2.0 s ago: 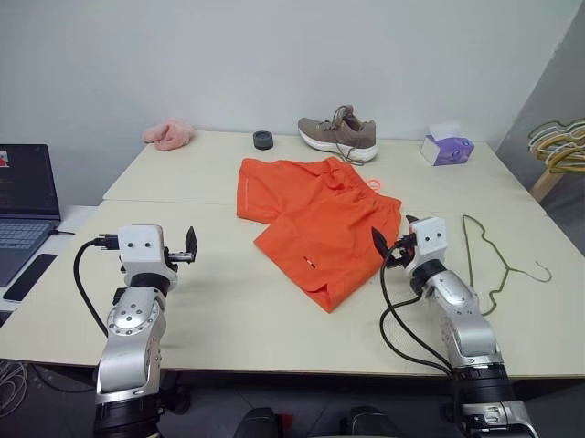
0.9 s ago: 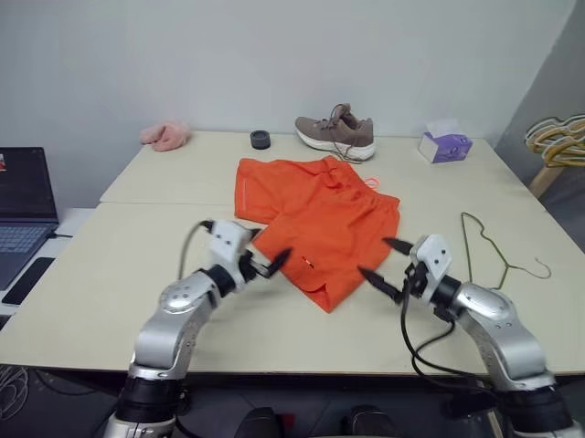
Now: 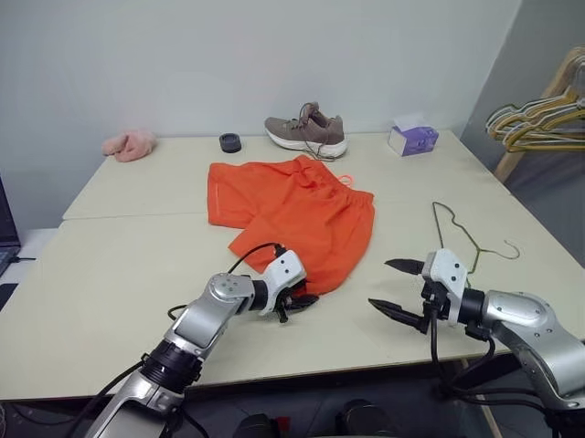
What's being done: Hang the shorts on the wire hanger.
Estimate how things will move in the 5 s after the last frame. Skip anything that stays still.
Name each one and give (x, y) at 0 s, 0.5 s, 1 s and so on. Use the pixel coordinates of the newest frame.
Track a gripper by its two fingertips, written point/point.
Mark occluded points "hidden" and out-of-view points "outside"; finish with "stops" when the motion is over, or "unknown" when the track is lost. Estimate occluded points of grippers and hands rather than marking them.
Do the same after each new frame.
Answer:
orange shorts: (293, 219) (277, 228) (267, 225) (266, 222) (276, 247) (288, 288) (289, 309) (288, 311) (287, 313) (279, 316) (277, 317)
green wire hanger: (464, 249) (463, 247) (467, 249) (467, 249) (467, 249) (472, 252) (479, 255) (476, 252) (473, 249) (457, 242) (450, 242)
left gripper: (305, 282)/(319, 297) (253, 299)/(256, 302) (233, 290)/(235, 293) (230, 287)/(232, 289) (234, 330)/(236, 333) (227, 389)/(229, 392) (237, 392)/(240, 402) (263, 331)/(270, 355) (288, 270)/(299, 308) (299, 255)/(311, 296) (299, 256)/(310, 296)
right gripper: (367, 299)/(384, 263) (369, 263)/(383, 226) (340, 253)/(338, 222) (342, 229)/(343, 225) (361, 258)/(362, 254) (379, 314)/(379, 309) (392, 319)/(398, 314) (411, 285)/(433, 278) (431, 251)/(468, 243) (448, 249)/(486, 242) (453, 247)/(470, 243)

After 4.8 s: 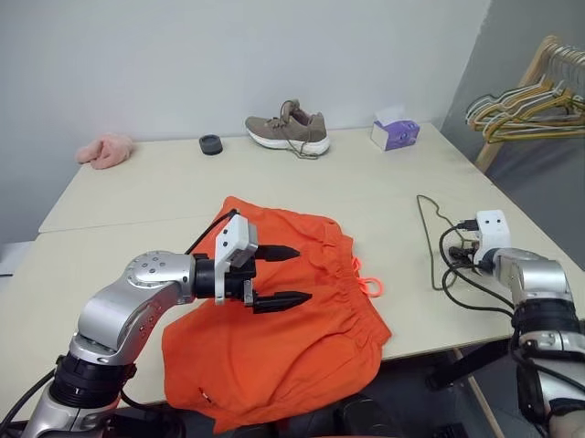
green wire hanger: (453, 240) (444, 245) (429, 226) (424, 242) (423, 254) (423, 258) (421, 255) (393, 225) (348, 206) (322, 206) (320, 218)
left gripper: (301, 254)/(313, 295) (295, 259)/(307, 298) (279, 237)/(297, 271) (284, 243)/(300, 278) (288, 246)/(301, 281) (289, 246)/(303, 282) (287, 247)/(302, 282) (268, 218)/(287, 246) (265, 222)/(281, 248) (274, 243)/(285, 267) (274, 254)/(282, 272)
right gripper: (452, 248)/(478, 243) (454, 245)/(459, 243) (442, 217)/(446, 214) (439, 233)/(443, 230) (438, 246)/(445, 240) (439, 255)/(450, 243) (434, 254)/(442, 246) (407, 218)/(409, 215) (365, 190)/(366, 186) (340, 188)/(341, 184) (347, 212)/(351, 197)

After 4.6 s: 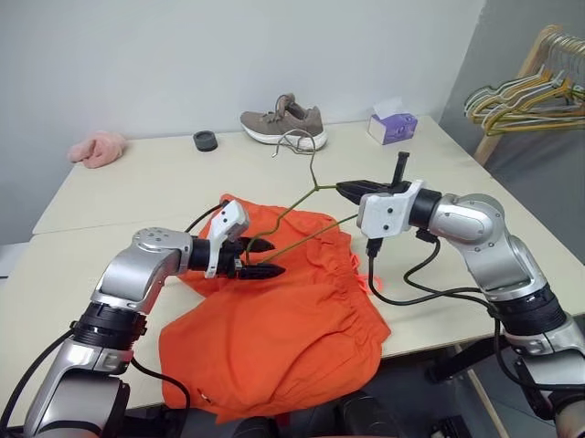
green wire hanger: (318, 206) (321, 221) (323, 235) (325, 247) (326, 254) (330, 258) (409, 252) (419, 275) (391, 273) (368, 257) (338, 242)
left gripper: (275, 246)/(286, 269) (274, 256)/(282, 272) (272, 265)/(277, 275) (271, 271)/(274, 279) (276, 266)/(280, 283) (280, 257)/(286, 283) (260, 240)/(271, 261) (261, 236)/(271, 259) (255, 231)/(266, 252) (246, 221)/(258, 242) (247, 215)/(260, 238)
right gripper: (335, 188)/(336, 184) (350, 219)/(354, 200) (365, 249)/(372, 215) (372, 272)/(380, 233) (372, 280)/(376, 260) (375, 287)/(377, 283) (434, 306)/(436, 302) (441, 338)/(442, 334) (414, 336)/(416, 333) (383, 314)/(385, 311) (368, 289)/(369, 285)

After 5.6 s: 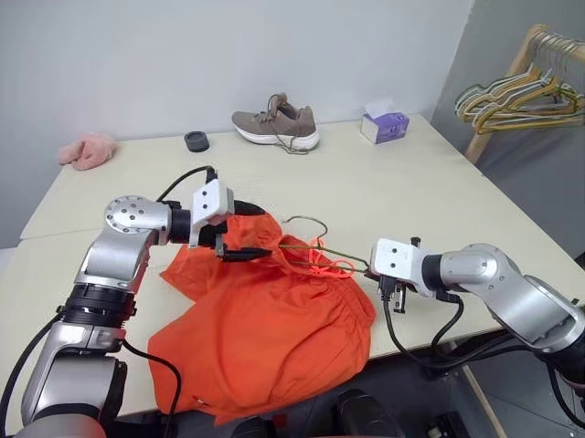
orange shorts: (262, 315) (259, 312) (256, 311) (254, 310) (253, 310) (253, 311) (274, 311) (282, 306) stops
green wire hanger: (303, 252) (294, 249) (296, 242) (297, 235) (295, 230) (292, 227) (278, 234) (269, 247) (271, 236) (269, 241) (265, 248)
left gripper: (266, 212)/(272, 252) (272, 232)/(270, 269) (271, 240)/(270, 262) (269, 248)/(270, 256) (267, 250)/(269, 253) (262, 247)/(264, 250) (252, 260)/(254, 263) (242, 271)/(244, 273) (246, 261)/(248, 264) (243, 264)/(244, 267) (237, 269)/(239, 272)
right gripper: (364, 275)/(365, 271) (360, 279)/(362, 272) (367, 299)/(372, 282) (374, 320)/(381, 292) (361, 326)/(370, 305) (346, 321)/(347, 318) (373, 284)/(374, 281) (378, 275)/(385, 266) (351, 284)/(373, 256) (350, 275)/(366, 257) (355, 267)/(363, 256)

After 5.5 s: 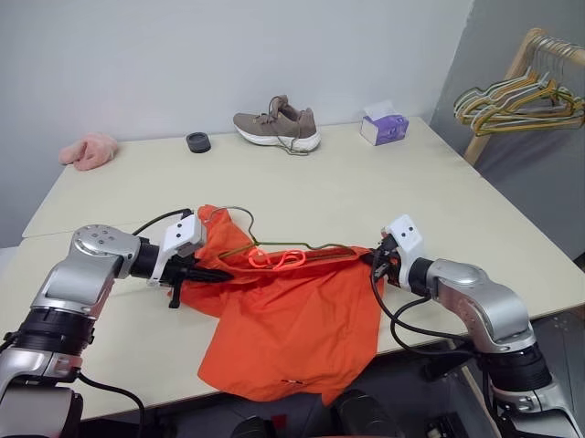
orange shorts: (285, 308) (291, 307) (299, 306) (303, 308) (303, 308) stops
green wire hanger: (261, 255) (270, 258) (282, 260) (290, 265) (294, 267) (299, 268) (301, 271) (303, 284) (303, 287) (303, 295) (303, 294)
left gripper: (232, 275)/(234, 277) (239, 276)/(240, 278) (249, 277)/(251, 279) (256, 280)/(258, 283) (259, 284)/(261, 287) (264, 284)/(266, 287) (268, 279)/(271, 290) (267, 262)/(269, 298) (256, 261)/(258, 298) (244, 271)/(241, 309) (237, 264)/(237, 301)
right gripper: (359, 258)/(361, 255) (358, 262)/(361, 252) (356, 269)/(361, 248) (366, 286)/(372, 250) (348, 283)/(351, 256) (338, 274)/(340, 266) (347, 274)/(348, 269) (349, 277)/(349, 273) (350, 280)/(351, 276) (348, 281)/(349, 277) (344, 294)/(346, 290)

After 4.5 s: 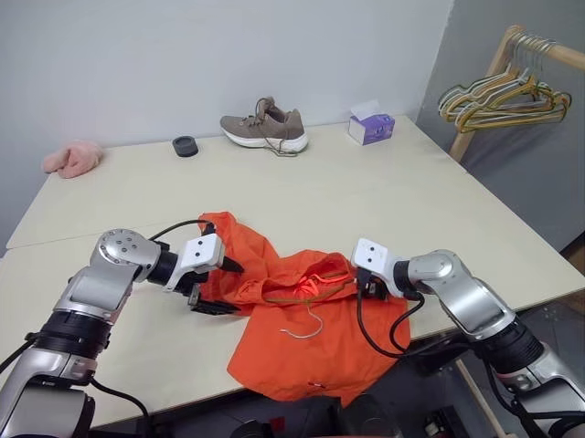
orange shorts: (307, 311) (307, 310) (304, 310) (301, 311) (299, 313) (299, 312) (299, 312) (299, 312) (299, 312) (294, 313) (299, 311)
green wire hanger: (303, 295) (303, 294) (299, 297) (295, 287) (293, 283) (293, 280) (293, 276) (293, 273) (294, 272) (292, 271) (300, 253)
left gripper: (244, 271)/(241, 309) (237, 264)/(237, 301) (232, 260)/(233, 298) (228, 254)/(229, 293) (258, 259)/(255, 297) (262, 268)/(262, 294) (261, 274)/(261, 289) (259, 279)/(261, 285) (259, 280)/(261, 284) (256, 278)/(258, 282) (242, 230)/(254, 258)
right gripper: (348, 281)/(349, 277) (344, 294)/(346, 290) (344, 297)/(346, 294) (337, 291)/(339, 287) (333, 290)/(335, 287) (338, 293)/(341, 283) (347, 299)/(352, 278) (356, 304)/(363, 272) (355, 292)/(357, 276) (353, 287)/(355, 283) (367, 278)/(369, 274)

